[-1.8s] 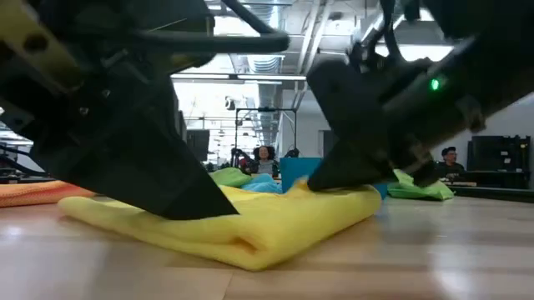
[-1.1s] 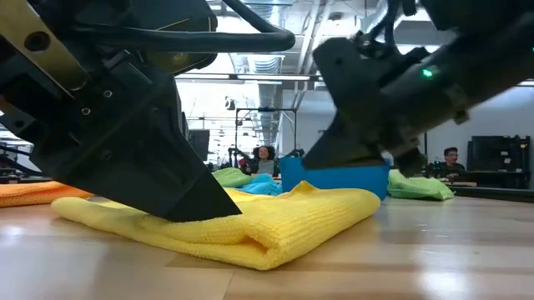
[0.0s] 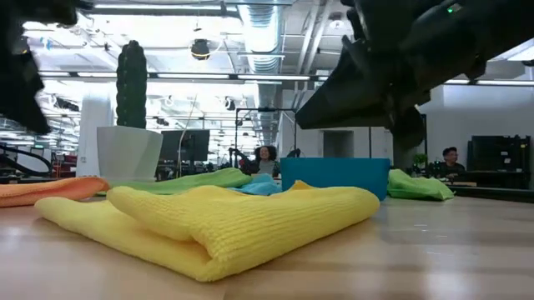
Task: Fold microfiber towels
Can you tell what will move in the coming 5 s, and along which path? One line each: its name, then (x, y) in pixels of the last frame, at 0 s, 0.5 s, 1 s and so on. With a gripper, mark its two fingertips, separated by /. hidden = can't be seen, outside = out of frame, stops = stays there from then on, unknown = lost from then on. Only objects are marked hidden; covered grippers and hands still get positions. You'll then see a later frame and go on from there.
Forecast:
yellow microfiber towel: (219, 223) (219, 223) (224, 224) (228, 225) (224, 223) (220, 215) (224, 210) (260, 214) (254, 214) (240, 213) (264, 212)
robot's left gripper: (49, 131)/(45, 125) (56, 219)/(52, 219) (54, 210)/(54, 210) (90, 190)/(90, 190) (48, 202)/(48, 201) (102, 135)/(103, 134) (115, 109)/(115, 108) (151, 72)/(151, 71) (172, 84)/(172, 84) (200, 83)/(200, 83) (222, 88)/(222, 88)
robot's right gripper: (296, 123)/(300, 128) (296, 116)/(301, 122) (301, 112)/(304, 118) (164, 161)/(169, 166) (170, 231)/(174, 232) (182, 270)/(186, 270) (187, 138)/(190, 140) (320, 138)/(322, 139) (314, 215)/(316, 215) (285, 224)/(288, 223) (330, 161)/(331, 161)

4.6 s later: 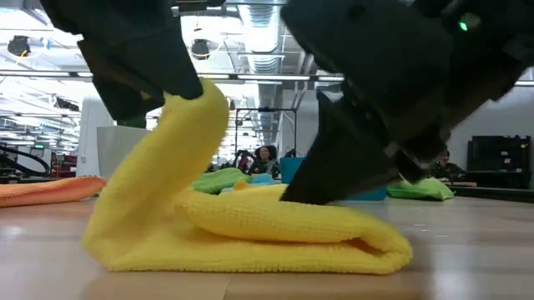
yellow microfiber towel: (237, 212) (269, 211) (282, 203) (306, 207) (343, 201) (349, 205) (363, 224) (370, 224) (374, 223) (376, 223) (378, 223)
robot's left gripper: (192, 97)/(192, 96) (225, 83)/(225, 83) (254, 82)/(254, 82) (328, 98)/(328, 98) (379, 75)/(379, 75) (386, 82)/(386, 82) (394, 145)/(394, 145) (413, 130)/(413, 129) (429, 120)/(439, 109) (453, 83)/(495, 25) outside
robot's right gripper: (282, 212)/(284, 212) (347, 177)/(349, 177) (342, 220)/(344, 219) (361, 227)/(363, 227) (417, 211)/(416, 211) (408, 228)/(408, 227) (424, 232)/(423, 230) (448, 234)/(447, 233) (456, 235)/(454, 234) (532, 222)/(528, 221) outside

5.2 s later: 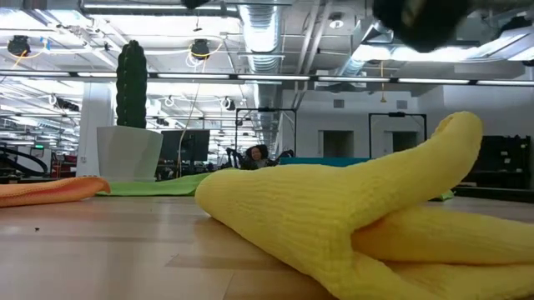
yellow microfiber towel: (379, 223) (379, 223) (380, 224) (384, 227) (385, 227) (383, 225) (386, 227) (393, 239) (405, 234) (414, 231) (414, 236)
robot's left gripper: outside (249, 42)/(248, 14) (247, 52)/(248, 27) (252, 48)/(253, 22) (270, 51)/(270, 24) (259, 155)/(256, 146) (280, 209)/(278, 205) (323, 152)/(323, 142) (324, 212)/(325, 211) (335, 239)/(337, 238) (334, 240)/(336, 240)
robot's right gripper: outside outside (370, 89)/(370, 92) (465, 170)/(463, 171) (491, 231)/(489, 231) (496, 164)/(494, 166) (375, 108)/(375, 112) outside outside (366, 71)/(367, 77) (421, 298)/(421, 298)

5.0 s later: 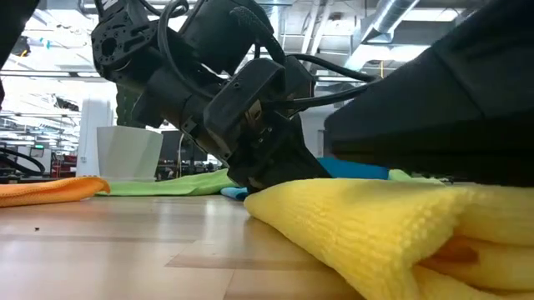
yellow microfiber towel: (414, 236) (399, 221) (400, 222) (400, 227) (407, 235) (418, 238) (423, 234) (425, 233) (427, 233) (439, 232) (391, 123)
robot's left gripper: (334, 240)/(336, 240) (334, 216)/(337, 213) (334, 216)/(336, 214) (338, 163)/(340, 158) (331, 168)/(332, 165) (338, 223)/(341, 222) (340, 219)/(345, 214) (347, 205)/(352, 199) (345, 208)/(350, 203) (350, 192)/(355, 186) (263, 49)/(263, 40)
robot's right gripper: (421, 298)/(421, 298) outside (369, 131)/(370, 133) outside outside outside outside (520, 189)/outside outside outside (449, 41)/(451, 44)

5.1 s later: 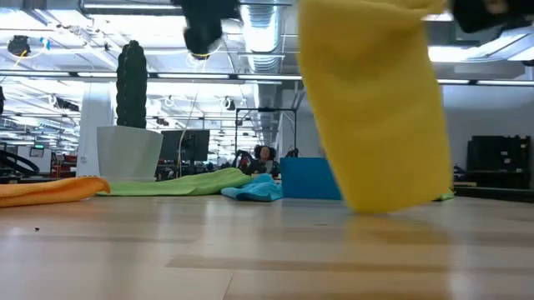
yellow microfiber towel: (378, 96) (357, 118) (336, 141) (329, 155) (332, 163) (334, 170) hidden hidden hidden hidden hidden
robot's left gripper: (242, 18)/(241, 7) outside outside (177, 8)/(178, 2) (176, 8)/(177, 3) (176, 7)/(177, 2) (174, 9)/(175, 4) (172, 13)/(173, 7) (171, 16)/(172, 11) (171, 17)/(172, 12) (171, 22)/(174, 15)
robot's right gripper: (403, 18)/(406, 21) (329, 46)/(330, 47) (330, 104)/(331, 105) (314, 126)/(315, 127) (319, 146)/(320, 146) (339, 152)/(342, 154) (352, 146)/(362, 149) (334, 162)/(338, 162) (323, 183)/(324, 183) (326, 147)/(327, 147) (388, 136)/(396, 136)

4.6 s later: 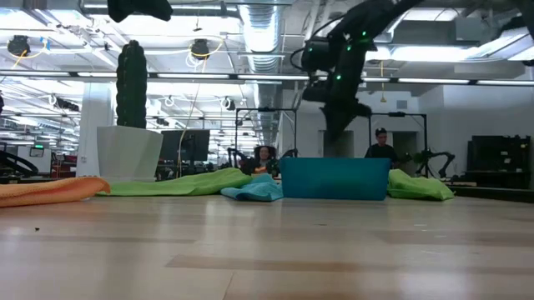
green microfiber towel: (417, 186) (417, 186) (420, 185) (429, 183) (440, 177) (461, 160) (483, 142) (490, 131) (477, 132) (463, 138) (438, 148)
robot's left gripper: (171, 17)/(173, 12) (171, 23)/(174, 15) (176, 29)/(180, 19) (180, 33)/(184, 23) (197, 33)/(198, 21) (266, 47)/(263, 34) outside outside outside outside outside
robot's right gripper: (330, 143)/(331, 143) (400, 148)/(410, 146) (428, 193)/(438, 188) (442, 204)/(445, 203) (489, 148)/(489, 148) outside outside outside outside outside outside

